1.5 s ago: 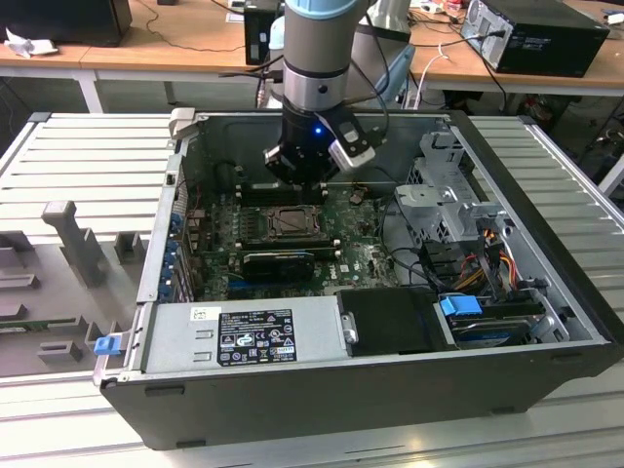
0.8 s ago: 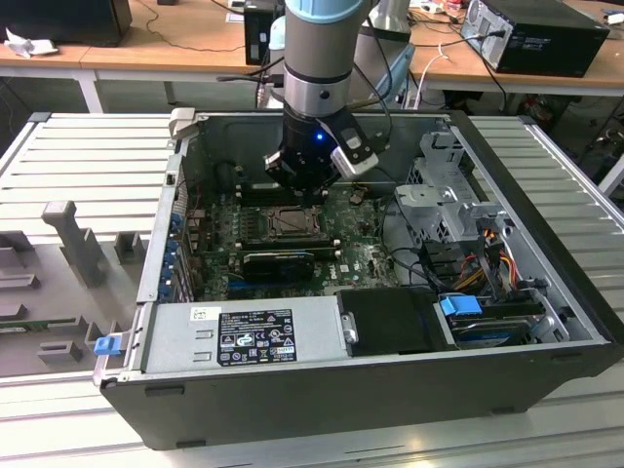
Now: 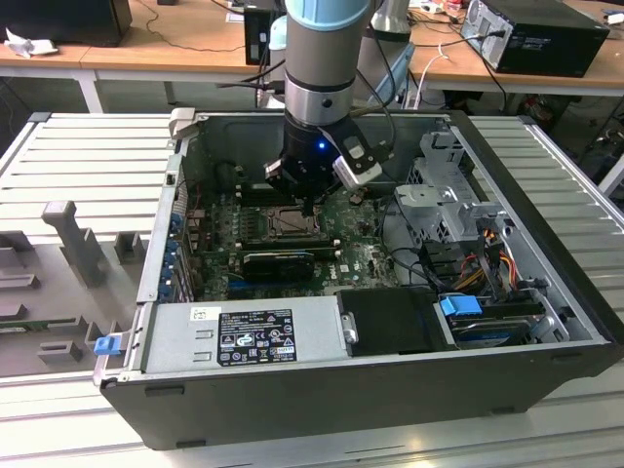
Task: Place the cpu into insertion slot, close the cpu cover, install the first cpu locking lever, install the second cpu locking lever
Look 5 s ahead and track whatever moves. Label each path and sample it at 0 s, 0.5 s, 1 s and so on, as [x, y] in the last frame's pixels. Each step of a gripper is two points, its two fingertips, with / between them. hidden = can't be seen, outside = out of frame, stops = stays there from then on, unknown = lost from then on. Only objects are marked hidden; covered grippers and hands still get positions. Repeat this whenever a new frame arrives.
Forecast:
gripper: [307, 216]/[307, 216] [308, 219]/[307, 219] [308, 220]/[307, 220] [308, 222]/[308, 222] [308, 219]/[307, 219] [308, 224]/[308, 224] [306, 229]/[306, 229] [291, 230]/[291, 230] [289, 234]/[288, 234] [281, 233]/[281, 233] [280, 239]/[279, 239]

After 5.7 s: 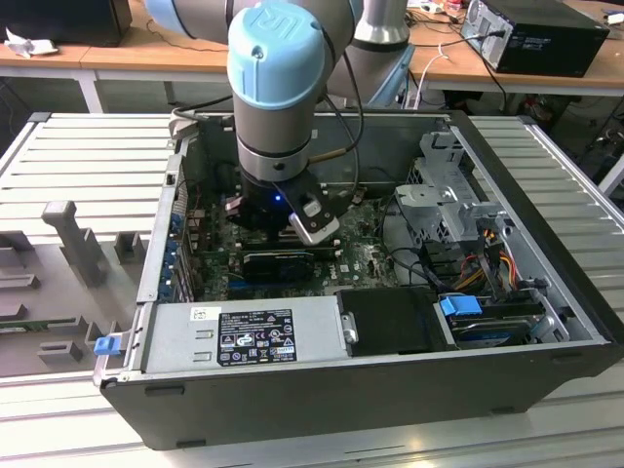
gripper: [273, 241]/[273, 241] [270, 241]/[270, 241] [269, 243]/[268, 243] [268, 243]/[268, 243] [268, 240]/[268, 240] [268, 236]/[267, 236] [267, 235]/[267, 235] [267, 229]/[267, 229] [267, 222]/[267, 222] [267, 209]/[266, 209] [279, 206]/[279, 206]

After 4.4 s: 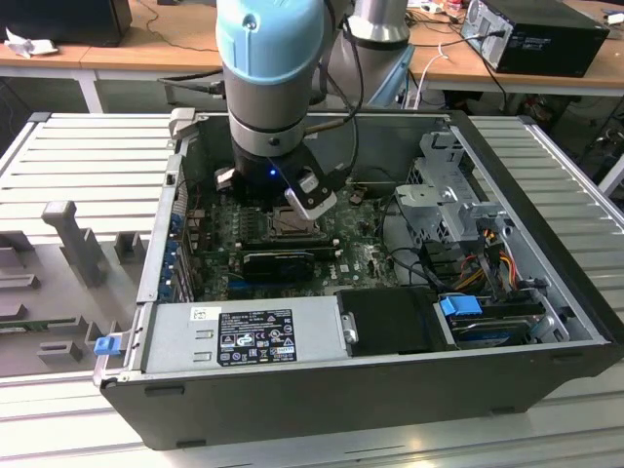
gripper: [267, 210]/[266, 210] [276, 206]/[276, 206] [286, 211]/[285, 211] [288, 218]/[288, 218] [289, 226]/[289, 226] [282, 231]/[282, 231] [279, 235]/[279, 235] [272, 238]/[271, 238] [268, 240]/[268, 240] stops

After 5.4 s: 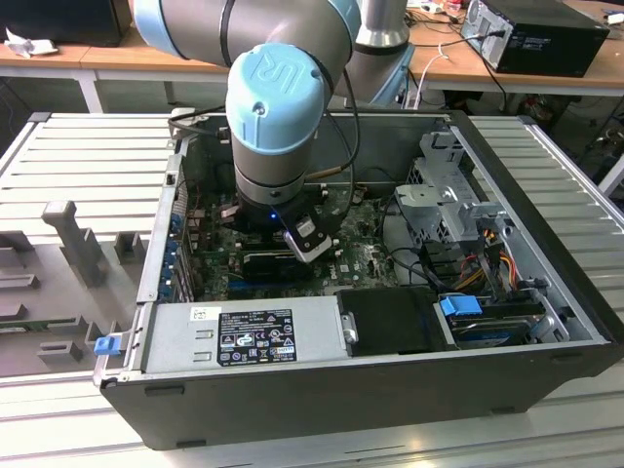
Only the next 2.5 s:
gripper: [267, 240]/[267, 240] [266, 239]/[266, 239] [264, 236]/[264, 236] [264, 230]/[264, 230] [264, 226]/[264, 226] [264, 220]/[264, 220]

